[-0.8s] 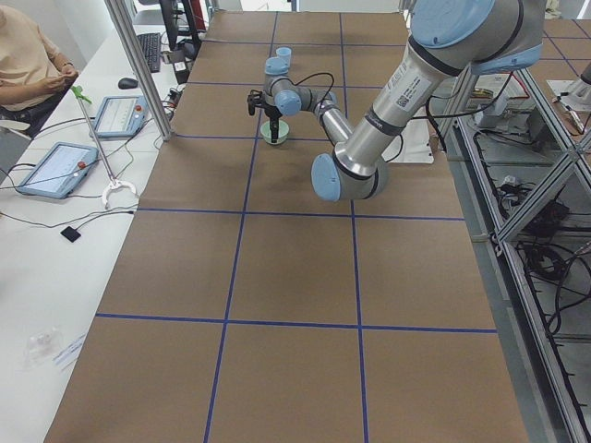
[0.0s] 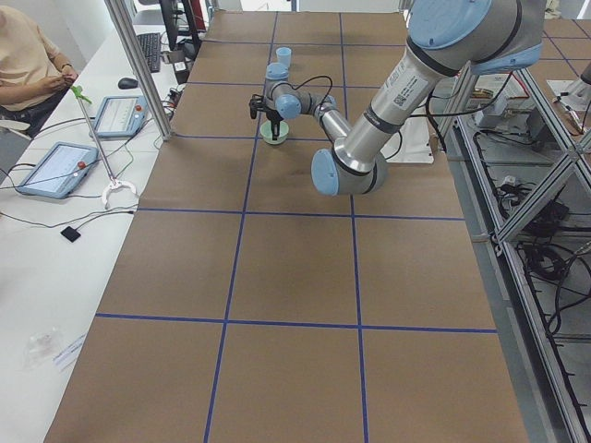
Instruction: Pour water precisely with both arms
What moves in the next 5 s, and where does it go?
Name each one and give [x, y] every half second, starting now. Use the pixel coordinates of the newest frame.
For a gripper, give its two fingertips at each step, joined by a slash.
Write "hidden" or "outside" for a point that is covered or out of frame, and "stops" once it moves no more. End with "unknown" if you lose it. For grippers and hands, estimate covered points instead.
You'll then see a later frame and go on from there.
pale green bowl: [274, 132] [268, 126] [261, 134] [256, 167] [252, 199] [261, 226] [271, 252] [274, 262] stops
robot's left gripper: [274, 142]/[274, 140] [271, 136]/[271, 136] [258, 138]/[258, 138] [246, 173]/[246, 172] [246, 212]/[246, 211] [263, 245]/[263, 245] [269, 264]/[269, 264] [266, 272]/[269, 263] [253, 274]/[262, 248] [240, 280]/[251, 253] [226, 298]/[240, 269]

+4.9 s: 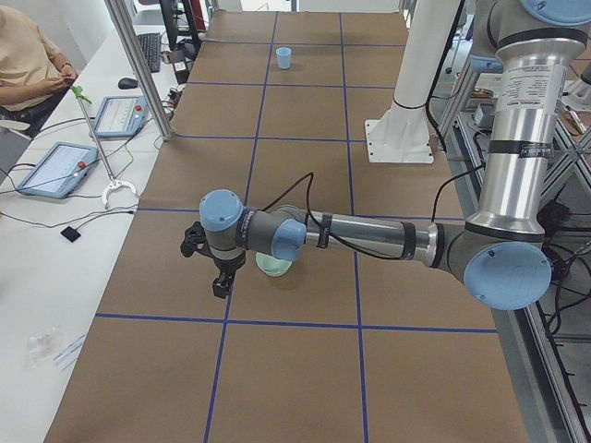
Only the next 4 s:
robot's left gripper: [227, 292]/[241, 263] [222, 310]/[237, 279] [219, 314]/[234, 281] [220, 313]/[235, 280] [217, 311]/[233, 279] [221, 316]/[237, 284] [224, 321]/[241, 288] stops

